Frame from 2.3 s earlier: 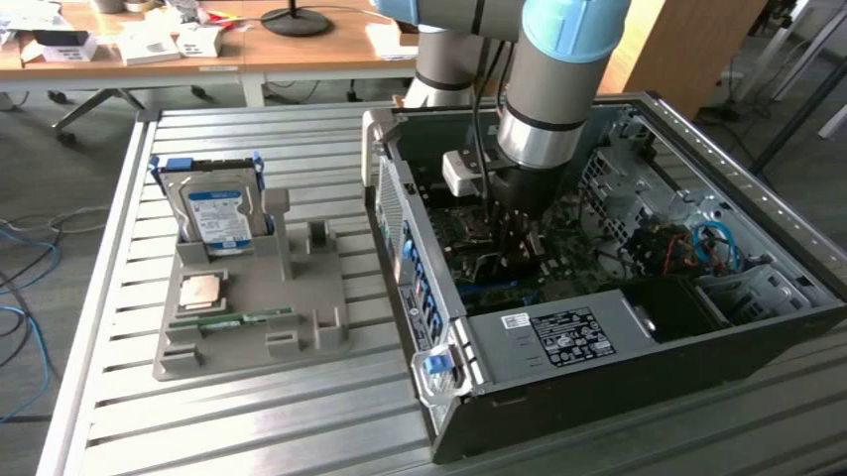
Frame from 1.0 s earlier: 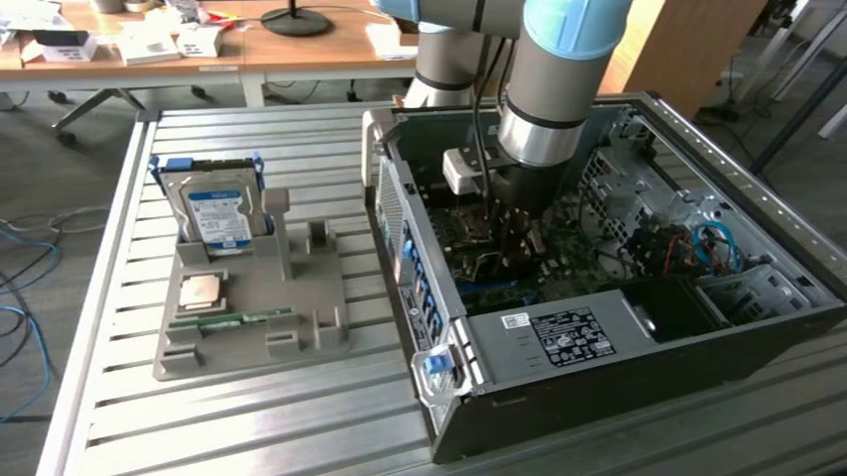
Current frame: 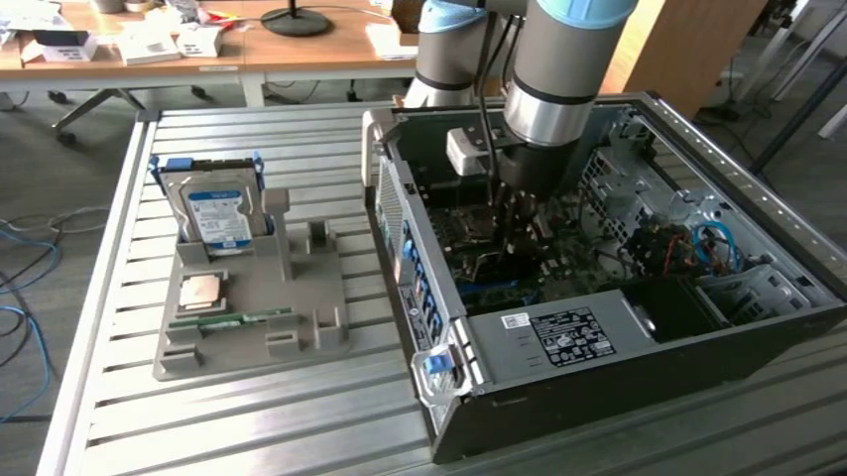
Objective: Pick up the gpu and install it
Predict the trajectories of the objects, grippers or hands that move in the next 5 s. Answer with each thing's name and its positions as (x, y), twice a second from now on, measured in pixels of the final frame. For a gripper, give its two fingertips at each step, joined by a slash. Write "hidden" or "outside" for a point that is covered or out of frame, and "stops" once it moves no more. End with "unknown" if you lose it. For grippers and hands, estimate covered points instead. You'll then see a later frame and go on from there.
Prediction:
gripper: (499, 246)/(506, 260) (501, 238)/(509, 252) (504, 230)/(512, 244) (506, 223)/(514, 237) (509, 214)/(517, 229) (512, 206)/(520, 221) (515, 197)/(523, 211) (517, 189)/(526, 203) (520, 180)/(529, 195) stops

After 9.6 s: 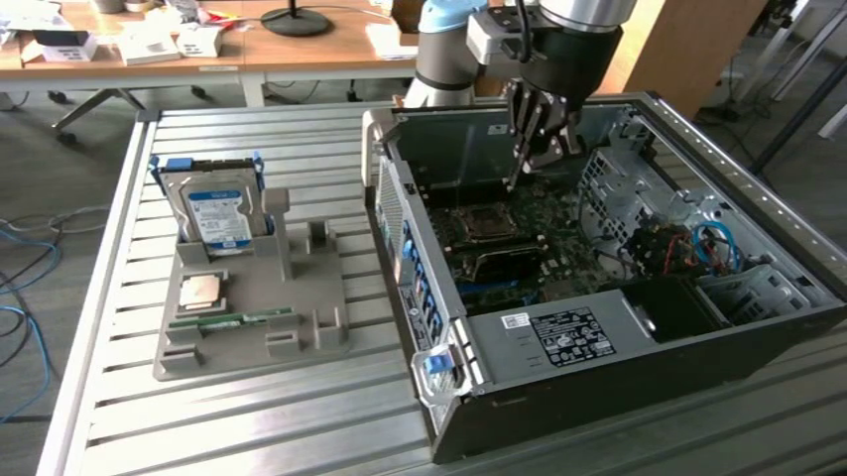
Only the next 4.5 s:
gripper: (519, 182)/(520, 182) (517, 185)/(517, 185) (515, 190)/(515, 190) (513, 196)/(513, 196) (511, 201)/(511, 201) (510, 204)/(510, 204) (506, 204)/(507, 205) (499, 205)/(499, 206) (497, 210)/(497, 210) (495, 215)/(496, 216)

